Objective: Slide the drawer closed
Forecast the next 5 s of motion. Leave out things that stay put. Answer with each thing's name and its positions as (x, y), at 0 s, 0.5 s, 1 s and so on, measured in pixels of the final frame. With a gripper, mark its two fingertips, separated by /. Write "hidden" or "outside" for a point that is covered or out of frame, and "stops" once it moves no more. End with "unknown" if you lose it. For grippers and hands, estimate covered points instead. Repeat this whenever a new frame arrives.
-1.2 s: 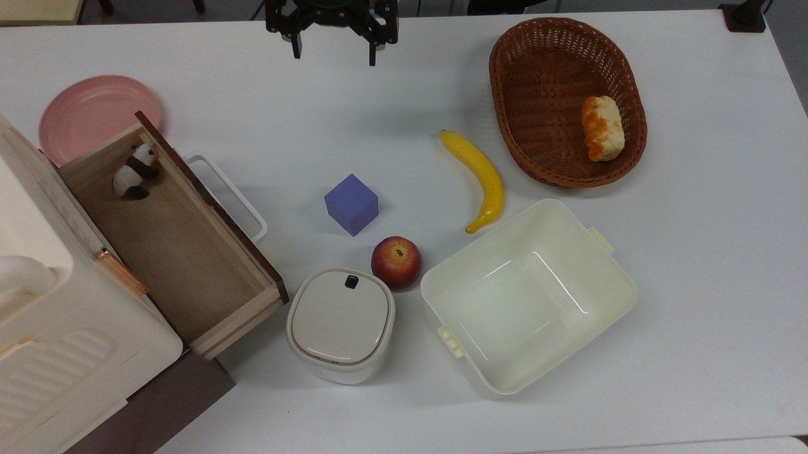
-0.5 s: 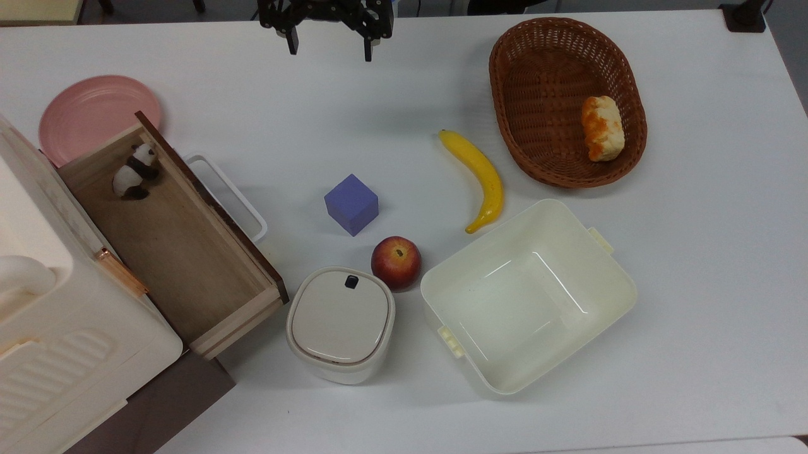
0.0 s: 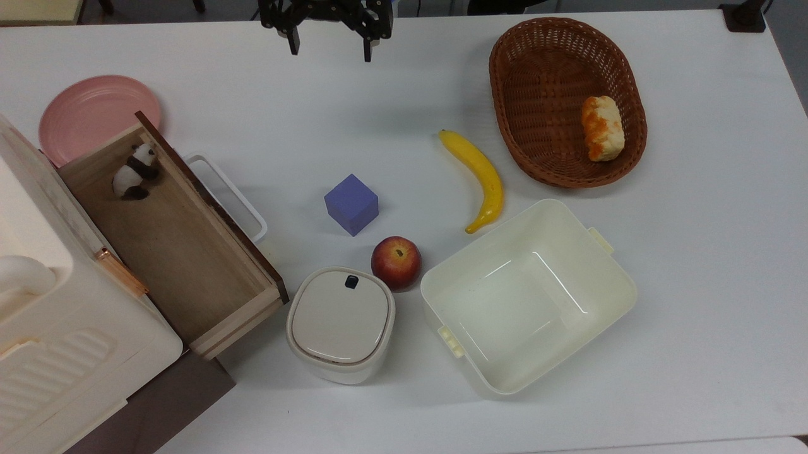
wooden drawer with white handle: (157, 238) (157, 238) (157, 238) (157, 238) (157, 238) (157, 238) (157, 238) (154, 239) (139, 248) (116, 261) (99, 271)
gripper: (300, 50)/(366, 57) (332, 61)/(337, 61) (327, 68)/(328, 68) (263, 145)/(264, 145) (245, 154)/(246, 154) (247, 172)/(248, 172) (243, 178)/(244, 179) (235, 178)/(235, 178) (221, 188)/(221, 188) (197, 198)/(197, 198) (171, 205)/(171, 206)

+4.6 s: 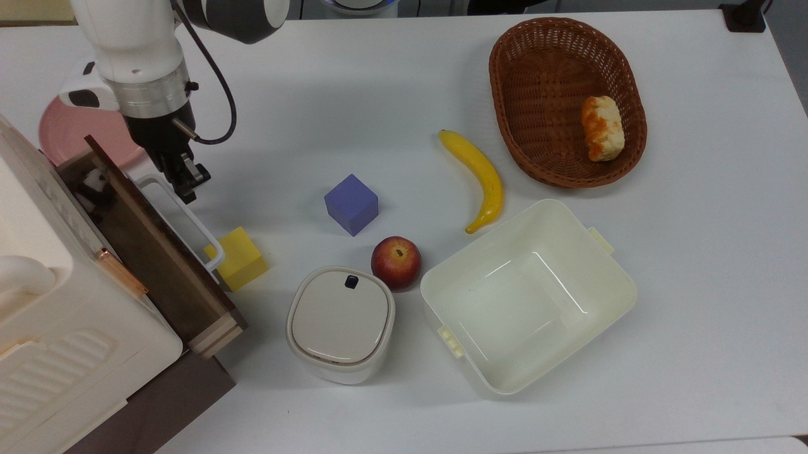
wooden drawer with white handle: (111, 264) (96, 273) (82, 281) (74, 286) (69, 290) stops
gripper: (189, 199)/(189, 200) (166, 206)/(167, 206) (150, 206)/(150, 206) (140, 204)/(141, 205) (130, 206)/(130, 206) (123, 203)/(123, 204) (151, 214)/(152, 215) (252, 226)/(252, 226) (325, 114)/(326, 114) (316, 43)/(377, 45) (299, 38)/(370, 42)

